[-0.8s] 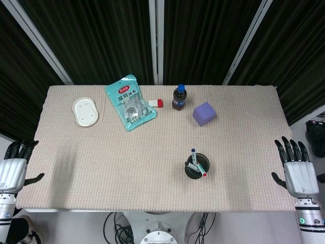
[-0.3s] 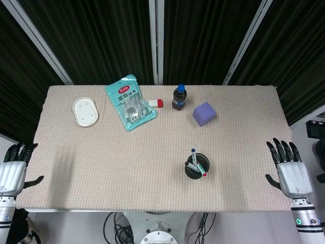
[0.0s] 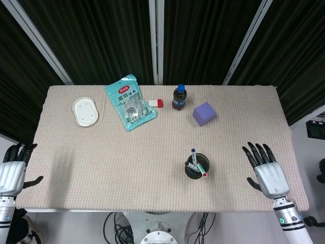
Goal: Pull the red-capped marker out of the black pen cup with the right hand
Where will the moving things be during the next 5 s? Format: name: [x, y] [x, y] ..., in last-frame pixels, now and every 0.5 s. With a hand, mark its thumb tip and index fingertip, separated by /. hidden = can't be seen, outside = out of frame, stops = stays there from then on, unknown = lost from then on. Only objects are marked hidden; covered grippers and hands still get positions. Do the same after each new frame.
red-capped marker: [201, 168] [201, 168] [201, 168] [201, 168] [201, 168] [201, 168] [207, 160] [221, 150] [241, 143] [227, 155] [220, 160]
right robot hand: [248, 178]/[243, 147] [226, 177]/[220, 153] [210, 176]/[205, 158] [206, 176]/[202, 162] [205, 176]/[201, 164] [205, 175]/[203, 164] [214, 168]/[212, 158] [229, 159]/[228, 150] [246, 150]/[246, 141] [233, 163]/[229, 138] [256, 168]/[258, 136]

